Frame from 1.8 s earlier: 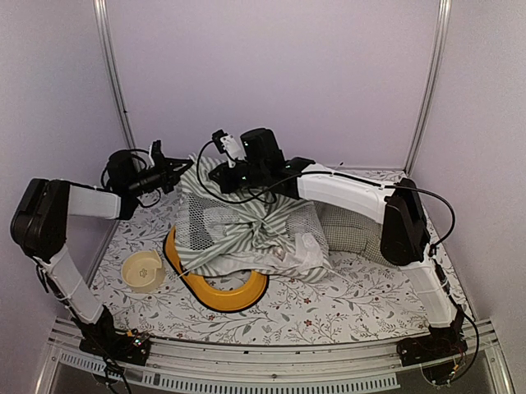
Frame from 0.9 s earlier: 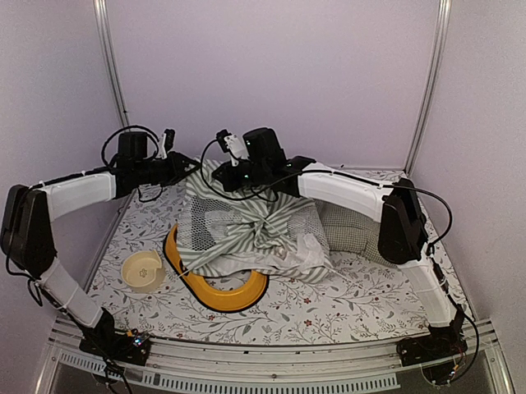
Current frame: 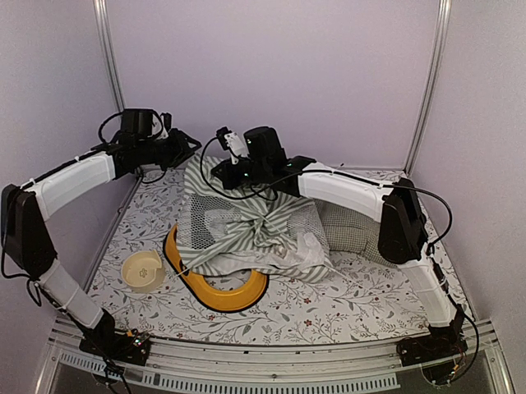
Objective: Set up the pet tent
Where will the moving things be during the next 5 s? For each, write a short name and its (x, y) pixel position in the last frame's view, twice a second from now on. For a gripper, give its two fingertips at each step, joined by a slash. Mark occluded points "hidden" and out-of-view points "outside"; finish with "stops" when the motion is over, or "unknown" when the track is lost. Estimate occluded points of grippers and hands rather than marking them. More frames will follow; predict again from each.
green striped pet tent with poles: (248, 222) (248, 222) (248, 222) (246, 220) (244, 218) (239, 213) (234, 209) (230, 205) (227, 202) stops
robot's left gripper: (194, 151)/(200, 145) (196, 159)/(202, 153) (202, 163)/(206, 160) (207, 167)/(207, 167) (193, 164)/(193, 164) (188, 152)/(188, 152) (183, 152)/(183, 152) (181, 151)/(181, 151) (179, 149)/(179, 149) (180, 147)/(180, 147) (176, 149)/(181, 140)
robot's right gripper: (213, 172)/(214, 172) (212, 173)/(213, 173) (212, 174)/(213, 173) (211, 177)/(217, 175) (214, 180)/(230, 174) (232, 200)/(238, 197) (238, 202)/(243, 199) (254, 213)/(274, 202) (299, 254)/(322, 242) (319, 261)/(319, 261) (296, 247)/(296, 247)

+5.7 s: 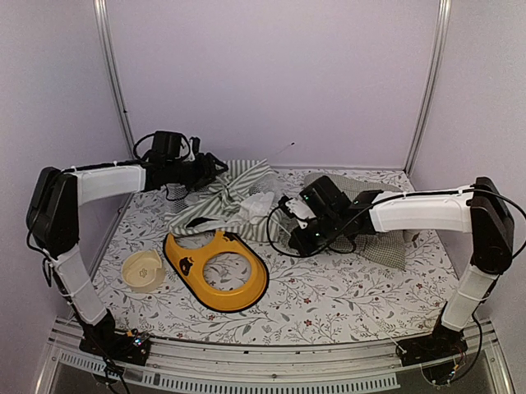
green striped pet tent with poles: (225, 202) (225, 201) (222, 197) (219, 177) (211, 160) (199, 147) (195, 141) (194, 140) (193, 140) (189, 146) (185, 161)
robot's left gripper: (214, 177)/(225, 167) (232, 191)/(244, 182) (253, 201)/(264, 192) (257, 186)/(257, 186) (244, 189)/(244, 189) (233, 171)/(233, 171) (230, 163)/(231, 163) (229, 161)/(229, 161) (229, 161)/(229, 160) (225, 166)/(231, 161) (218, 179)/(227, 172)
robot's right gripper: (290, 244)/(291, 244) (289, 242)/(289, 242) (281, 230)/(281, 229) (270, 220)/(272, 219) (269, 223)/(290, 210) (289, 280)/(302, 271) (309, 298)/(319, 292) (314, 291)/(325, 284) (315, 294)/(321, 291) (318, 291)/(319, 291) (320, 291)/(321, 291)

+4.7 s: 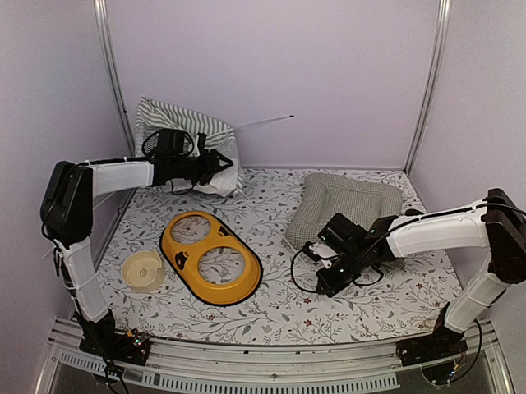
green striped pet tent with poles: (187, 149) (184, 167) (182, 176) (181, 176) (180, 176) (179, 177) (178, 178) (178, 176) (174, 166) (174, 161) (172, 161)
robot's left gripper: (222, 172)/(231, 163) (214, 178)/(225, 171) (201, 179)/(215, 173) (206, 180)/(220, 176) (204, 184)/(212, 182) (212, 187)/(212, 187) (185, 245)/(196, 242) (206, 195)/(215, 190) (216, 176)/(230, 170) (163, 206)/(176, 197) (184, 200)/(200, 187)
robot's right gripper: (319, 290)/(319, 290) (318, 289)/(319, 289) (317, 289)/(317, 289) (314, 287)/(315, 287) (313, 286)/(313, 285) (310, 284)/(311, 284) (309, 283)/(310, 282) (306, 276)/(306, 275) (293, 254)/(293, 254) (288, 246)/(289, 246) (287, 244)/(288, 244)

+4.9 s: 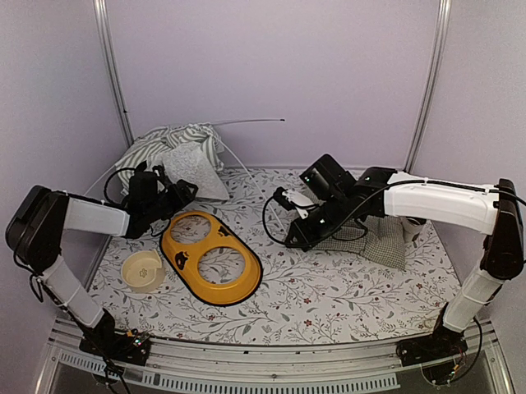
green striped pet tent with poles: (173, 161) (171, 160) (169, 160) (166, 160) (164, 166) (166, 177) (164, 178) (165, 177) (169, 175) (190, 175) (225, 167)
robot's left gripper: (181, 200)/(196, 187) (202, 189)/(203, 188) (166, 199)/(166, 199) (144, 204)/(154, 197) (175, 185)/(189, 181) (194, 177)/(213, 177) (177, 179)/(196, 174) (177, 157)/(197, 150) (197, 152)/(198, 152) (246, 183)/(247, 184) (276, 180)/(277, 180)
robot's right gripper: (287, 244)/(287, 244) (287, 244)/(288, 244) (287, 245)/(288, 245) (280, 248)/(281, 247) (277, 242)/(277, 242) (271, 234)/(272, 233) (270, 232)/(270, 232) (269, 233)/(270, 233) (269, 238)/(269, 238) (297, 275)/(297, 275) (294, 258)/(295, 258)

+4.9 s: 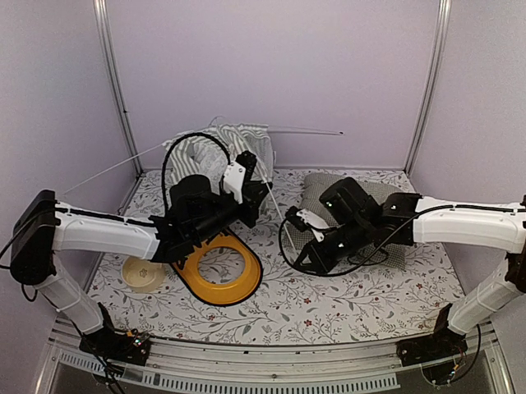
green striped pet tent with poles: (220, 167) (240, 167) (259, 167) (271, 169) (272, 174) (273, 175) (276, 170) (280, 163) (279, 162) (274, 162) (273, 168)
robot's left gripper: (271, 185)/(271, 186) (278, 173)/(278, 174) (276, 200)/(277, 201) (276, 220)/(276, 221) (279, 240)/(279, 241) (284, 248)/(284, 248) (291, 223)/(291, 223) (295, 209)/(295, 209) (295, 197)/(296, 197) (288, 204)/(288, 205) (282, 223)/(282, 223)
robot's right gripper: (296, 266)/(296, 265) (287, 238)/(288, 238) (285, 248)/(286, 248) (290, 269)/(290, 268) (296, 278)/(296, 277) (299, 281)/(300, 280) (296, 253)/(296, 253) (296, 238)/(297, 238) (297, 226)/(298, 226) (292, 234)/(292, 234) (293, 260)/(293, 260)

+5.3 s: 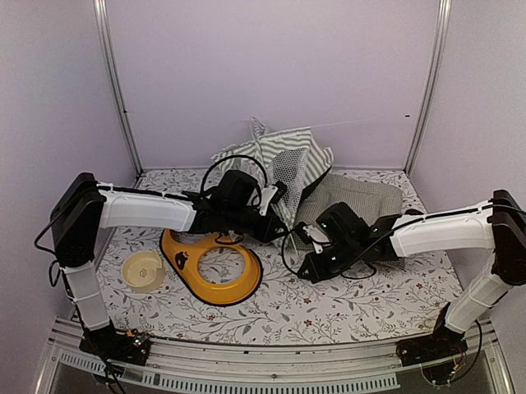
green striped pet tent with poles: (273, 172) (272, 172) (269, 169) (267, 166) (265, 163) (264, 159) (263, 156) stops
robot's left gripper: (287, 232)/(287, 232) (284, 232)/(289, 235) (274, 224)/(287, 232) (269, 210)/(278, 219) (257, 205)/(271, 218) (257, 209)/(265, 215) (256, 215)/(265, 221) (256, 212)/(265, 217) (254, 210)/(264, 214) (258, 210)/(261, 210) (262, 220)/(262, 220)
robot's right gripper: (300, 273)/(300, 273) (299, 273)/(299, 273) (296, 272)/(296, 272) (293, 273)/(294, 273) (287, 264)/(288, 264) (283, 258)/(284, 258) (281, 254)/(281, 253) (279, 251)/(280, 251) (278, 249)/(278, 249) (278, 250)/(279, 249) (269, 241)/(270, 241)

